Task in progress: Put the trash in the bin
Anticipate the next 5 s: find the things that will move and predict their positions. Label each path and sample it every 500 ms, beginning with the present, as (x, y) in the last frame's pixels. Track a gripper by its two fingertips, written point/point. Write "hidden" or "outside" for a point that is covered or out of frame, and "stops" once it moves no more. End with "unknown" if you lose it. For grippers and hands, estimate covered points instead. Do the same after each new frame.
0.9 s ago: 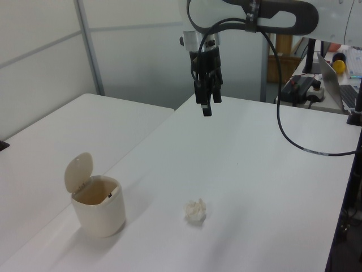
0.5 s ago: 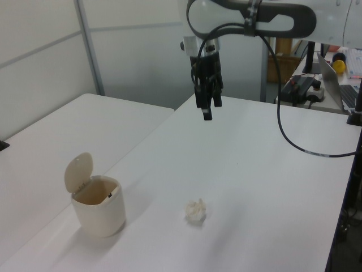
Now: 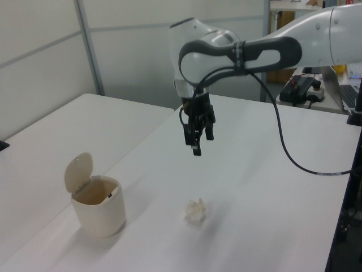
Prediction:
crumpled white paper ball: (195, 211) (195, 211) (195, 211) (195, 211) (195, 210) (189, 200) (165, 171) (137, 173) (110, 180) (99, 178) hidden
gripper: (211, 141)/(199, 155) (205, 169)/(193, 187) (206, 184)/(194, 204) (206, 193)/(195, 214) (202, 203)/(194, 221) (193, 200)/(189, 207) (170, 170)/(164, 175) (142, 177)/(134, 181) (113, 186)/(105, 190) (101, 178)/(90, 183) (110, 170)/(83, 181)

